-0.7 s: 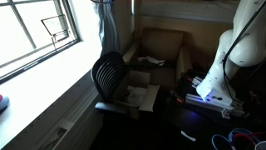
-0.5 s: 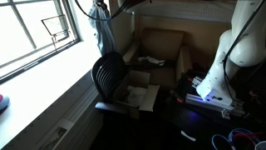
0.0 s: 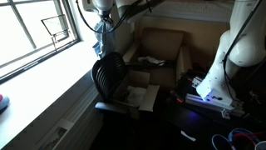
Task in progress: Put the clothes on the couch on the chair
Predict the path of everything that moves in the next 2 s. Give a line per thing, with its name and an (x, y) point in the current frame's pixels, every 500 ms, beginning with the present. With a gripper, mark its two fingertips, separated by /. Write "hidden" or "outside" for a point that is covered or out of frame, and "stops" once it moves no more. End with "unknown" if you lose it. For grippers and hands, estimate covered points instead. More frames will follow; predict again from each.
blue garment: (105, 40) (109, 47) (113, 51) (118, 57) (114, 68)
robot gripper: (105, 24)/(108, 23) (116, 36)/(119, 34) (124, 45)/(127, 43) (131, 54)/(134, 52) (130, 61)/(137, 56)

